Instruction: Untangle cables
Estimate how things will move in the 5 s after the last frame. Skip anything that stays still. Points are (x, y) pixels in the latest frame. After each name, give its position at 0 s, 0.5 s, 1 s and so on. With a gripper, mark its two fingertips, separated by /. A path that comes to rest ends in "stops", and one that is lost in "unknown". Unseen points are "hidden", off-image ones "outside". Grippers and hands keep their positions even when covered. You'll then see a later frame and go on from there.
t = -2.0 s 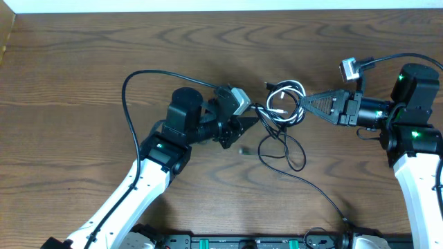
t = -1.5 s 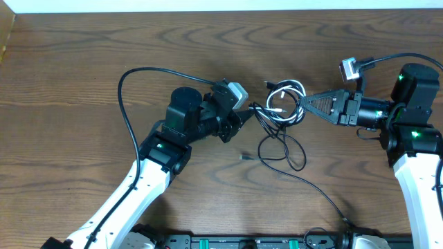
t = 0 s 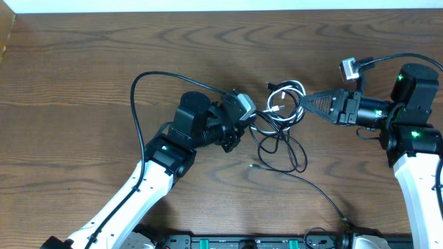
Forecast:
white cable: (282, 108) (276, 111) (271, 113) (246, 128) (244, 118) (253, 117) (253, 99) (268, 146) (261, 139) (255, 132) (250, 126)
black cable: (287, 143) (287, 146) (287, 149) (275, 150) (275, 144) (280, 143) (278, 135) (284, 155) (280, 151) (276, 148) (273, 145)
robot's left gripper: (253, 117)/(254, 118) (229, 110)/(230, 111) (217, 139)/(218, 140) (214, 140)/(215, 141) (230, 101)/(231, 102) (247, 106)/(248, 107) (259, 125)/(259, 127) (262, 137)/(262, 139) (256, 116)/(257, 117) (243, 96)/(244, 98) (239, 93)/(240, 94)
robot's right gripper: (301, 100)/(301, 100) (302, 98)/(302, 98) (302, 98)/(302, 98) (303, 97)/(303, 97) (289, 107)/(294, 100) (271, 111)/(286, 97) (274, 101)/(296, 94) (271, 107)/(289, 95) (269, 121)/(283, 103) (270, 121)/(285, 102) (271, 120)/(289, 103)

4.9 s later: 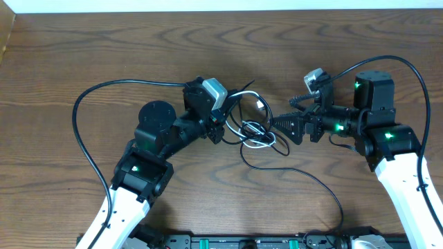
white cable: (250, 126) (251, 126) (249, 124) (244, 129) (252, 127) (253, 129) (254, 131) (261, 135) (267, 136) (264, 129) (262, 124)
robot's left gripper: (239, 93)/(240, 94) (246, 98)/(246, 99) (247, 101)/(248, 102) (246, 108)/(247, 109) (254, 108)/(255, 109) (258, 111)/(259, 112) (265, 112)/(265, 114) (268, 127)/(269, 128) (277, 126)/(277, 128) (268, 102)/(269, 103) (265, 87)/(266, 88)
robot's right gripper: (271, 120)/(288, 103) (270, 120)/(286, 101) (285, 103)/(310, 101) (280, 99)/(302, 93) (271, 109)/(289, 95) (272, 108)/(290, 95) (270, 108)/(289, 95) (270, 102)/(289, 91) (270, 102)/(289, 92) (270, 107)/(289, 95) (272, 109)/(294, 98)

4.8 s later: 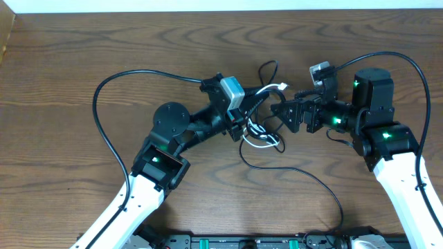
white cable: (262, 124) (264, 122) (266, 120) (274, 114) (276, 100) (250, 104) (234, 116) (273, 120) (289, 125) (288, 125) (280, 122)
black cable: (278, 140) (279, 138) (280, 135) (287, 131) (295, 121) (289, 118) (293, 131) (293, 131) (293, 131) (292, 131) (286, 127)
robot's left gripper: (266, 89)/(267, 91) (263, 79)/(264, 80) (265, 80)/(266, 82) (265, 80)/(266, 81) (225, 66)/(226, 66) (153, 65)/(154, 65) (117, 79)/(118, 79) (129, 95)/(148, 86) (174, 97)/(196, 97) (202, 104)/(225, 112) (203, 105)/(225, 112)
robot's right gripper: (272, 107)/(293, 97) (272, 110)/(294, 98) (278, 106)/(293, 99) (311, 116)/(340, 125) (359, 138)/(388, 163) (370, 142)/(397, 170) (369, 135)/(394, 163) (344, 118)/(369, 138) (310, 104)/(336, 113) (284, 108)/(307, 114) (283, 115)/(283, 115)

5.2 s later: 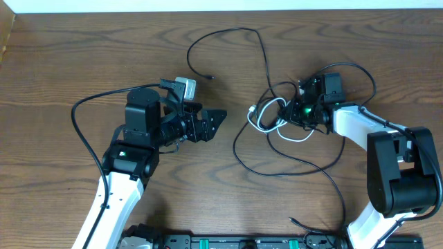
white cable: (277, 121) (261, 110) (249, 108) (245, 116) (245, 116) (242, 137) (240, 152) stops
black cable: (283, 125) (266, 120) (254, 120) (249, 124) (249, 124) (246, 132) (244, 138) stops
robot's left gripper: (203, 105)/(226, 112) (218, 112)/(233, 125) (221, 114)/(235, 130) (217, 96)/(234, 117) (214, 88)/(234, 121) (220, 87)/(235, 121) (229, 104)/(234, 118) (210, 89)/(232, 117) (200, 91)/(228, 119) (184, 96)/(216, 114) (184, 100)/(216, 115)
robot's right gripper: (279, 113)/(279, 113) (261, 94)/(261, 94) (249, 98)/(249, 98) (247, 104)/(247, 104) (247, 104)/(247, 104) (244, 108)/(243, 106) (246, 109)/(242, 105) (246, 105)/(240, 101) (240, 77)/(250, 77) (243, 117)/(265, 104) (230, 135)/(240, 126)

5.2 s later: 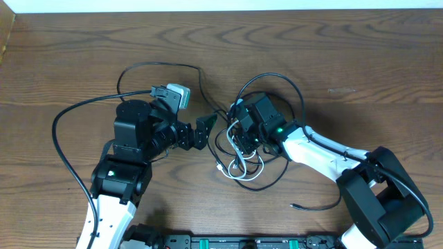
white cable: (239, 156) (254, 136) (269, 115) (269, 114) (266, 117) (262, 116) (257, 106) (271, 119) (271, 121) (265, 122) (262, 126)
black cable: (243, 140) (257, 127) (271, 115) (271, 113) (268, 113) (264, 114) (263, 120) (274, 130) (278, 137) (278, 144) (278, 149)
robot's left gripper: (184, 102)/(216, 116) (186, 101)/(217, 114) (216, 81)/(238, 107) (219, 84)/(238, 96) (225, 98)/(252, 98) (229, 94)/(257, 95) (225, 98)/(255, 100) (200, 106)/(230, 102) (210, 97)/(240, 99) (224, 97)/(251, 117) (229, 98)/(254, 121)
robot's right gripper: (235, 135)/(235, 135) (260, 96)/(260, 96) (284, 86)/(284, 86) (282, 83)/(282, 83) (267, 91)/(267, 91) (255, 89)/(255, 89) (244, 92)/(244, 92) (278, 100)/(278, 100) (298, 98)/(298, 98) (295, 94)/(297, 93) (289, 96)/(301, 95)

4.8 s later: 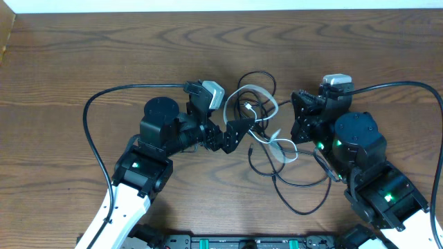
white cable: (262, 123) (263, 129) (262, 129) (262, 129) (260, 128) (254, 108) (261, 94) (273, 97) (279, 101) (280, 103) (280, 98)
robot's left gripper: (229, 98)/(254, 121) (222, 95)/(249, 115) (217, 94)/(246, 111) (217, 94)/(246, 110) (214, 94)/(244, 109) (213, 95)/(243, 110) (213, 95)/(243, 110) (212, 97)/(242, 113) (233, 98)/(256, 122) (249, 100)/(264, 132) (242, 88)/(243, 89)
robot's right gripper: (293, 94)/(296, 94) (274, 99)/(295, 95) (250, 127)/(265, 118) (243, 142)/(255, 130) (249, 142)/(249, 142) (259, 90)/(259, 90) (285, 92)/(285, 92) (298, 83)/(298, 83) (297, 84)/(297, 84) (298, 83)/(298, 83) (294, 89)/(294, 89)

